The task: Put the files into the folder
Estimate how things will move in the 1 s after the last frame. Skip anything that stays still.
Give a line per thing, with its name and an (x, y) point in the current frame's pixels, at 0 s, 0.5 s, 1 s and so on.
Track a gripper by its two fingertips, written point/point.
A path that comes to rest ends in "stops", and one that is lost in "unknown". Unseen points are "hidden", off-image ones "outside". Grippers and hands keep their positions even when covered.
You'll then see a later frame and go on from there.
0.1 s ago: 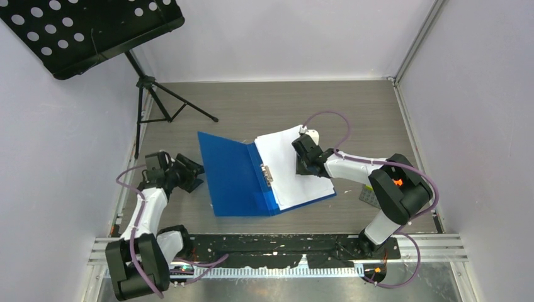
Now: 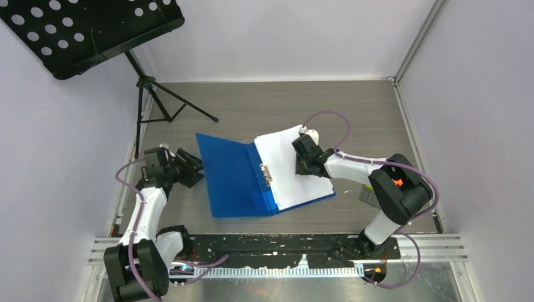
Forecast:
blue folder: (263, 178) (270, 176) (275, 176)
stack of white papers: (295, 168) (286, 170) (279, 172)
robot's left gripper: (204, 174)/(209, 163) (248, 158)/(255, 152) (263, 174)/(272, 168)
robot's right gripper: (298, 170)/(302, 170) (283, 177)/(287, 177) (314, 150)/(329, 155)

